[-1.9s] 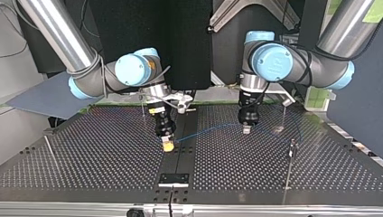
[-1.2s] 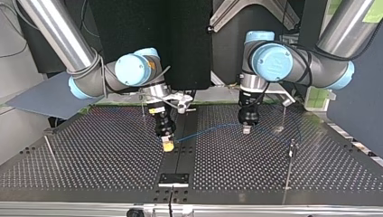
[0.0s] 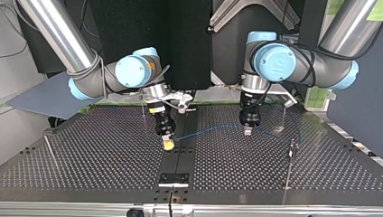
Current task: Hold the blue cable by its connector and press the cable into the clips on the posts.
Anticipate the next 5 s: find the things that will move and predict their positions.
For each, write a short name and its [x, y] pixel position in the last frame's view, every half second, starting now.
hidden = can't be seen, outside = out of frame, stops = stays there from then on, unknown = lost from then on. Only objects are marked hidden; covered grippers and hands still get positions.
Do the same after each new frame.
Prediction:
blue cable: [254, 127] [254, 126] [255, 123] [255, 121] [255, 117] [252, 115] [247, 117] [243, 112] [240, 111] [236, 111] [235, 109]
robot's left gripper: [248, 133] [248, 131] [248, 128] [245, 128] [246, 127] [236, 113] [222, 107] [216, 100] [201, 98] [183, 95] [182, 90]
robot's right gripper: [171, 142] [171, 142] [171, 142] [180, 137] [186, 122] [178, 110] [173, 96] [160, 88] [147, 86] [148, 79] [141, 73]

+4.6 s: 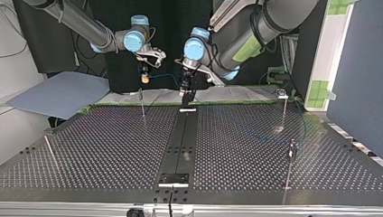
blue cable: [236, 111] [235, 108] [231, 108] [230, 107] [229, 106] [228, 105] [228, 104] [227, 104] [226, 105] [225, 109] [224, 113]
robot's left gripper: [182, 95] [181, 90] [175, 84] [173, 80] [168, 81] [161, 83] [157, 86] [154, 90] [156, 93] [157, 99] [156, 105]
robot's right gripper: [147, 78] [139, 73] [129, 76] [122, 80] [113, 85] [111, 89] [105, 91] [104, 94] [103, 95] [102, 96] [102, 102]

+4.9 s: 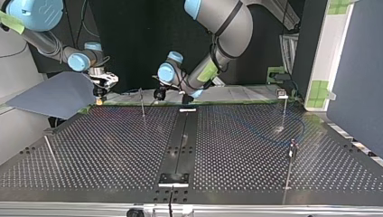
blue cable: [224, 113] [224, 113] [225, 113] [225, 114] [227, 102] [228, 101] [228, 100] [227, 106] stops
robot's left gripper: [157, 103] [158, 110] [161, 109] [160, 105] [153, 86] [145, 88] [143, 87] [142, 85] [143, 84] [137, 78] [136, 79]
robot's right gripper: [102, 100] [99, 107] [104, 105] [106, 105] [106, 105] stops

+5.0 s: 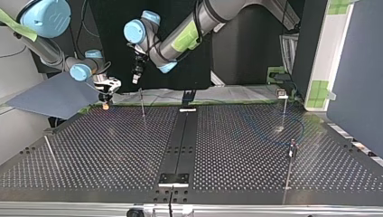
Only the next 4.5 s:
robot's left gripper: [136, 79] [154, 83] [158, 77] [162, 70] [170, 63] [177, 55] [176, 50] stops

